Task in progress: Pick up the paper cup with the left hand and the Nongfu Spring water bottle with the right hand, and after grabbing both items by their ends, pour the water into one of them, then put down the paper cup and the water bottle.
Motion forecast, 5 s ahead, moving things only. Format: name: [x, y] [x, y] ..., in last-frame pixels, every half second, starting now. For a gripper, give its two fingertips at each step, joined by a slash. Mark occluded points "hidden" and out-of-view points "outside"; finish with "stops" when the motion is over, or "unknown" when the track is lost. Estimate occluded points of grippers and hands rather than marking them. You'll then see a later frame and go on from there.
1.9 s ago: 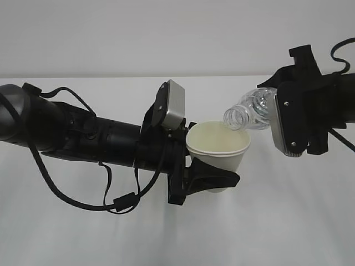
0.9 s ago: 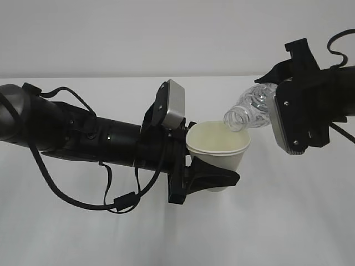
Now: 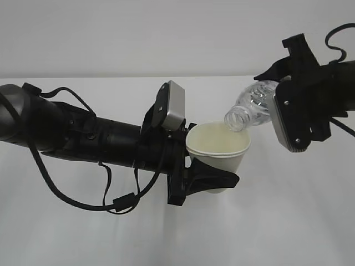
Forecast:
clear water bottle with green label: [273, 98] [273, 95] [273, 91] [272, 88] [272, 87] [272, 87] [272, 86] [272, 82] stops
robot's right gripper: [267, 106]/[258, 80] [267, 101]/[257, 75] [267, 99]/[257, 74] [267, 95]/[257, 69] [267, 95]/[257, 70] [267, 94]/[257, 69] [267, 94]/[257, 69] [267, 88]/[257, 63] stops

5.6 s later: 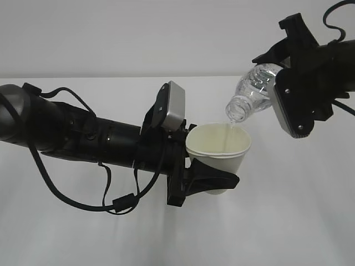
clear water bottle with green label: [271, 81] [272, 81] [272, 81] [272, 82] [271, 78] [268, 73] [265, 73] stops
robot's right gripper: [268, 88]/[257, 63] [268, 88]/[257, 64] [268, 88]/[257, 64] [268, 89]/[257, 65] [268, 85]/[257, 60] [267, 82]/[255, 57] [262, 80]/[251, 55] stops

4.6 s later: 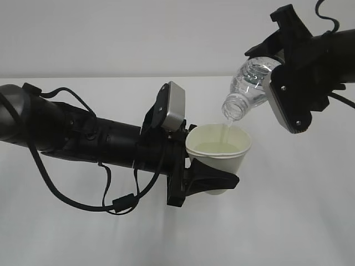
clear water bottle with green label: [265, 74] [265, 75] [265, 75] [265, 75] [265, 75] [265, 75] [265, 76] [262, 74] [259, 70] [256, 67] [258, 59]
robot's right gripper: [262, 80]/[250, 56] [262, 81]/[250, 57] [262, 81]/[250, 57] [262, 81]/[250, 57] [262, 81]/[250, 57] [263, 81]/[250, 57] [263, 81]/[250, 57] [260, 82]/[248, 58] [256, 85]/[247, 58] [252, 86]/[250, 57] [247, 85]/[254, 57]

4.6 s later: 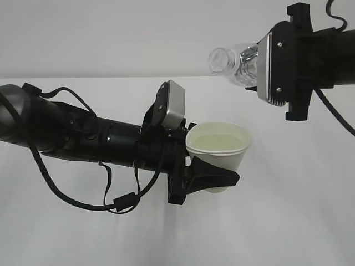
white paper cup: [219, 155] [218, 155] [217, 154] [217, 153] [216, 152] [216, 151] [215, 148] [215, 142] stops
clear water bottle with green label: [255, 66] [259, 56] [262, 45] [279, 51] [300, 54] [307, 56] [323, 72] [311, 92] [305, 102] [300, 112] [298, 115]
robot's left gripper: [231, 154]/[236, 175] [229, 153]/[235, 174] [229, 153]/[235, 174] [229, 151]/[235, 172] [228, 151]/[234, 172] [227, 150]/[233, 170] [226, 147]/[233, 167] [225, 140]/[233, 158] stops
robot's right gripper: [251, 86]/[251, 57] [246, 84]/[255, 58] [248, 78]/[264, 58] [250, 87]/[268, 72] [273, 85]/[293, 75] [284, 79]/[305, 72] [298, 91]/[321, 87] [288, 110]/[309, 106] [282, 122]/[301, 117] [279, 128]/[298, 123] [278, 129]/[297, 124]

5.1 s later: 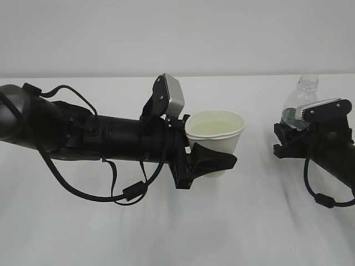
white paper cup: [215, 142] [215, 142] [215, 142] [215, 141] [213, 136] [205, 123] [166, 101] [131, 88] [112, 87] [97, 93] [91, 100]
robot's left gripper: [225, 140]/[233, 158] [225, 140]/[233, 158] [225, 140]/[233, 158] [225, 140]/[233, 157] [223, 134]/[232, 151] [214, 121]/[225, 136] [175, 102]/[186, 112] [141, 88]/[152, 96] [119, 83]/[131, 89] [102, 91]/[115, 96] [95, 100]/[108, 105]
robot's right gripper: [278, 131]/[296, 125] [275, 133]/[298, 127] [274, 131]/[301, 124] [281, 134]/[310, 127] [291, 146]/[322, 139] [302, 146]/[334, 139] [303, 145]/[335, 137] [304, 143]/[337, 134] [311, 136]/[345, 126] stops

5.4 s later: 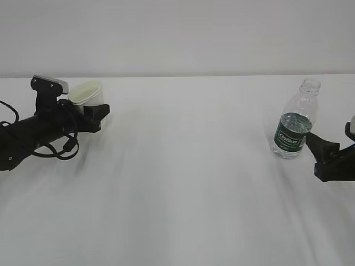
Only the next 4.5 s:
white paper cup: [89, 104] [90, 113] [90, 115] [90, 116] [92, 117] stops
robot's left gripper: [91, 104]/[105, 108] [92, 112]/[105, 115] [91, 112]/[107, 116] [89, 110]/[108, 115] [87, 118]/[106, 124] [83, 120]/[103, 126] [72, 121]/[94, 128] [55, 95]/[80, 102] [23, 53]/[53, 61] outside/[11, 26]
robot's right gripper: [310, 140]/[344, 130] [310, 140]/[343, 130] [309, 141]/[343, 130] [309, 141]/[342, 130] [308, 141]/[341, 130] [308, 140]/[341, 129] [308, 139]/[341, 128] [320, 126]/outside [347, 95]/outside outside

